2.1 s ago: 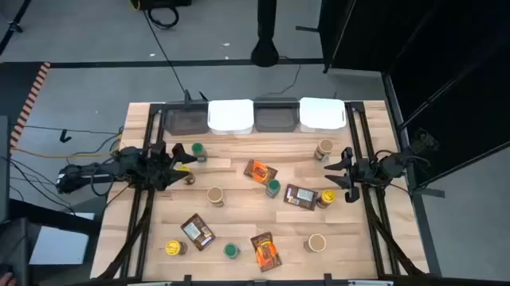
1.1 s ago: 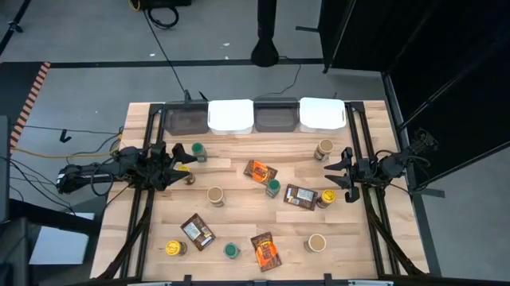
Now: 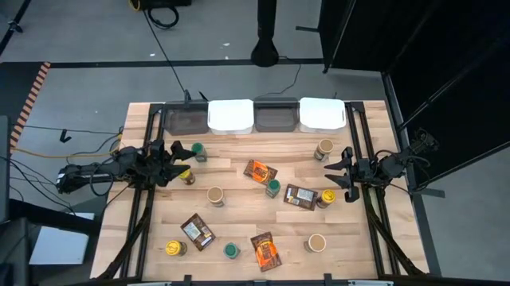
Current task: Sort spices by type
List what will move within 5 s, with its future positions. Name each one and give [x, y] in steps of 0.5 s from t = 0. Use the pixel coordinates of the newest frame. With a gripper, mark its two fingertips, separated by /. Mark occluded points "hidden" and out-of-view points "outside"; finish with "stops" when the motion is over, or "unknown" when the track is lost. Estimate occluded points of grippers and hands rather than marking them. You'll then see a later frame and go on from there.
robot's left gripper: [196, 153]/[190, 165] [181, 127]/[174, 135] [164, 100]/[159, 112] [178, 103]/[176, 115] [192, 114]/[189, 127] [203, 116]/[203, 129] [204, 120]/[206, 133] [204, 121]/[205, 132] [204, 121]/[205, 132] [208, 122]/[210, 134] [211, 126]/[212, 139]
robot's right gripper: [324, 174]/[324, 166] [336, 157]/[334, 151] [388, 116]/[384, 108] [370, 92]/[379, 85] [349, 166]/[351, 157] [343, 160]/[348, 149] [333, 154]/[340, 137] [324, 147]/[332, 131] [337, 139]/[349, 127] [331, 145]/[341, 139] [325, 171]/[332, 166]

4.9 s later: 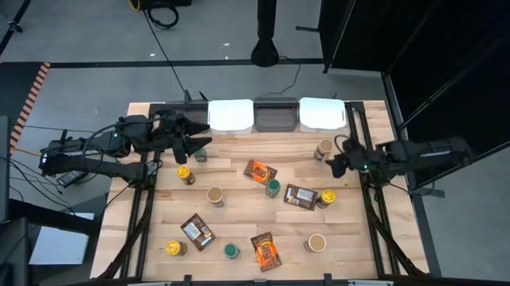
robot's right gripper: [325, 164]/[334, 159] [328, 184]/[334, 179] [330, 162]/[336, 161] [336, 154]/[338, 153] [327, 161]/[343, 156] [323, 157]/[340, 151] [320, 156]/[336, 149] [319, 147]/[336, 139] [318, 145]/[333, 136] [318, 151]/[332, 140] [320, 150]/[330, 142]

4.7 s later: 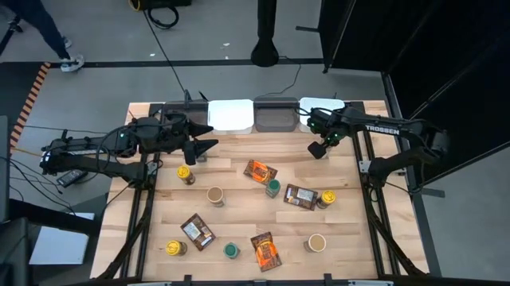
robot's right gripper: [318, 151]/[331, 140] [319, 150]/[330, 142] [314, 135]/[325, 127] [314, 108]/[326, 102] [308, 103]/[319, 95] [306, 104]/[317, 98] [307, 103]/[318, 96] [306, 103]/[317, 97] [307, 109]/[317, 102] [305, 109]/[316, 101] [308, 100]/[319, 91]

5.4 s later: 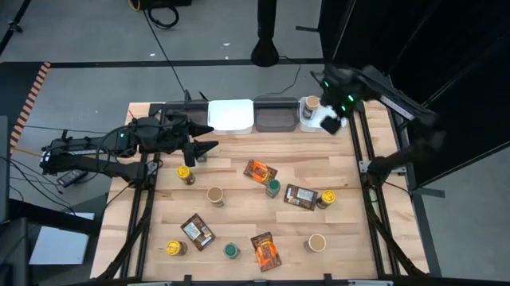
robot's right gripper: [330, 131]/[339, 120] [297, 168]/[303, 155] [279, 185]/[282, 168] [274, 195]/[277, 176] [271, 195]/[274, 177] [271, 192]/[274, 177] [272, 190]/[275, 179] [272, 178]/[275, 168] [267, 126]/[272, 117] [272, 106]/[278, 98] [265, 101]/[271, 94]

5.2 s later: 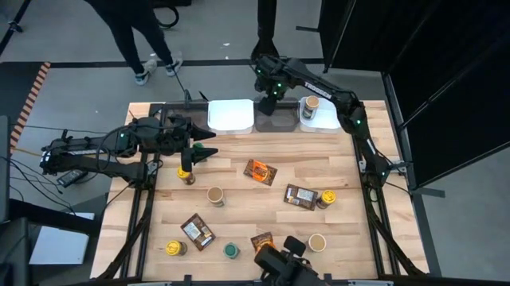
robot's left gripper: [217, 135]/[218, 150] [217, 135]/[218, 150] [217, 135]/[218, 149] [217, 135]/[218, 150] [217, 135]/[218, 150] [216, 135]/[218, 150] [193, 113]/[197, 131] [188, 114]/[193, 132] stops
robot's right gripper: [268, 108]/[273, 100] [264, 106]/[269, 99] [264, 110]/[269, 103] [261, 111]/[268, 100] [262, 100]/[268, 89] [243, 151]/[243, 135] [206, 150]/[206, 136] [194, 152]/[195, 138] [194, 149]/[196, 134] [194, 152]/[195, 137] [195, 155]/[196, 141]

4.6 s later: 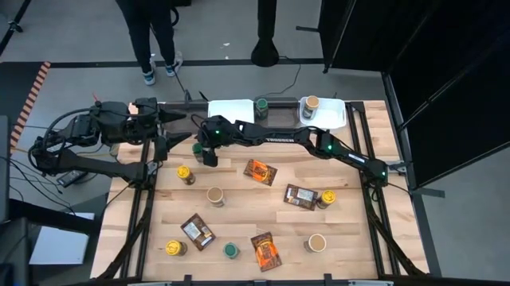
spice jar with green lid: [199, 153] [199, 153] [200, 148] [201, 143] [230, 121] [259, 99] [265, 98] [275, 95] [274, 100] [273, 105] [270, 109]
robot's right gripper: [194, 152]/[195, 138] [196, 154]/[196, 141] [196, 153]/[196, 143] [197, 141]/[199, 131] [222, 114]/[224, 104] [254, 101]/[257, 91] [264, 99]/[268, 91] [271, 93]/[278, 87] [276, 90]/[284, 86] [273, 97]/[282, 93] [272, 100]/[281, 96]

